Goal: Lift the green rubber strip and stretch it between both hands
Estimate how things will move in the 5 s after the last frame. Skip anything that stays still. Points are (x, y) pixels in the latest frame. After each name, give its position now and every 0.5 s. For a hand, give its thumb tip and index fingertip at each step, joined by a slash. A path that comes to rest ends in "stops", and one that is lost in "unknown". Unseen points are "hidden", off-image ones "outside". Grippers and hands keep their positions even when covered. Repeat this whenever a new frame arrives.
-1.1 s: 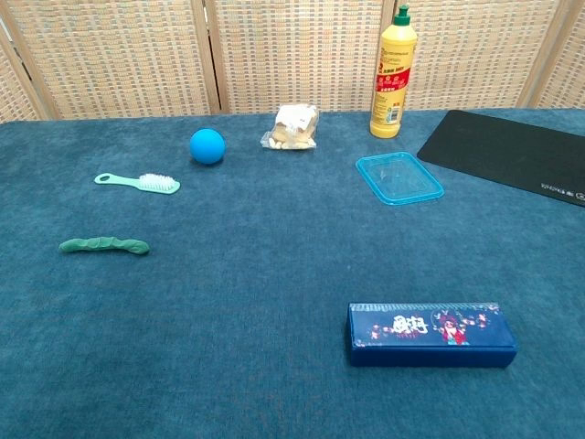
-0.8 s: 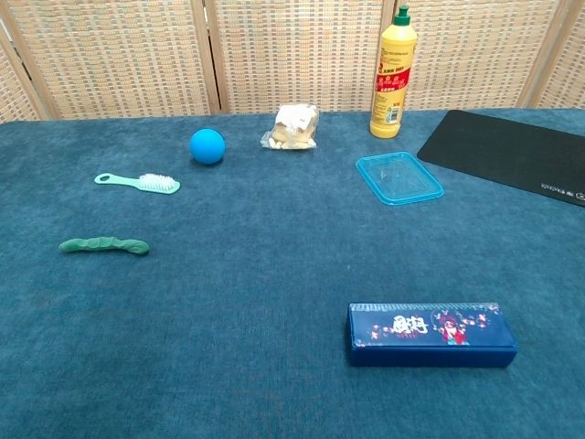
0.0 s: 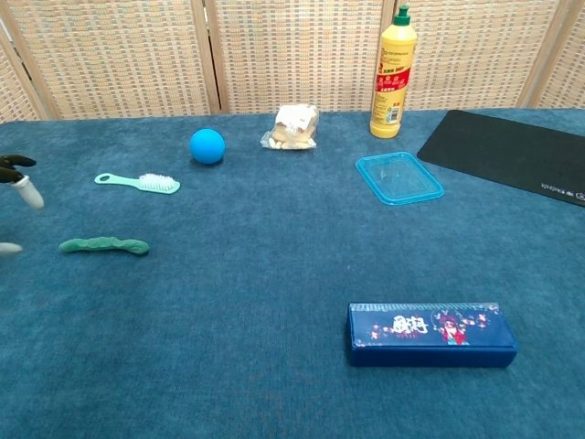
green rubber strip: (104, 244) (104, 244) (104, 244) (105, 244) (113, 238) (165, 210) (290, 166) (382, 151) (434, 143) (426, 147) (426, 148)
left robot hand: (20, 248)/(40, 206) (64, 242)/(76, 220) (76, 250)/(83, 235) (79, 250)/(84, 237) (88, 246)/(89, 235) (135, 224)/(136, 212) (255, 194)/(255, 181) (345, 182)/(342, 171) (399, 174)/(395, 164) (392, 180)/(386, 170) (394, 183)/(387, 173)
right robot hand: outside outside outside outside outside outside outside (538, 150)/(501, 93) (462, 158)/(423, 101) (457, 146)/(438, 109) (456, 143)/(441, 115)

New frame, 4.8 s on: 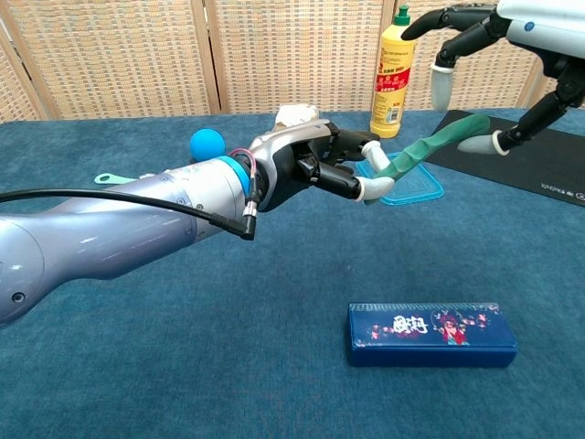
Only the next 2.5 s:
green rubber strip: (426, 148) (425, 147) (426, 143) (405, 122) (356, 110) (569, 93)
left robot hand: (393, 182)/(387, 172) (395, 185)/(388, 174) (390, 182)/(384, 171) (330, 165)/(326, 156) (195, 141)/(194, 134) (39, 104)/(36, 98)
right robot hand: (459, 147)/(441, 111) (452, 137)/(442, 121) (457, 125)/(449, 114) (479, 90)/(471, 82) (519, 83)/(512, 78) (576, 73)/(569, 73)

